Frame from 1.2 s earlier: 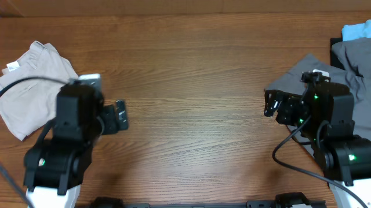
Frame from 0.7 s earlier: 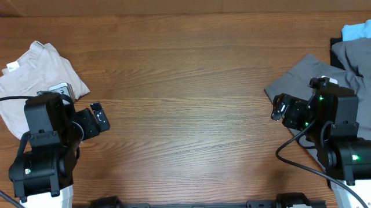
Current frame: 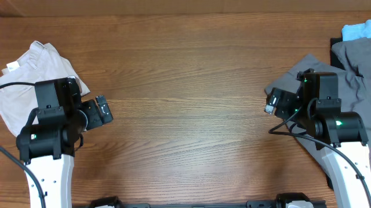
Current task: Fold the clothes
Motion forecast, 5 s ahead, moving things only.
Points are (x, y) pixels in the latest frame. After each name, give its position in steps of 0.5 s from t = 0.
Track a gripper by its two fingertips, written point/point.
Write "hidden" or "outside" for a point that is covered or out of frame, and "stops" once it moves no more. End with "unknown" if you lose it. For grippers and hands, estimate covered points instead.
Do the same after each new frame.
robot's left gripper: (73, 118)/(105, 106) (79, 119)/(110, 108) (84, 122)/(113, 111) (85, 122)/(114, 111) (85, 122)/(114, 111) (84, 122)/(114, 112) (78, 126)/(109, 115) (87, 124)/(117, 119) stops
robot's right gripper: (268, 98)/(298, 108) (271, 95)/(302, 97) (268, 114)/(299, 110) (262, 118)/(292, 116) stops

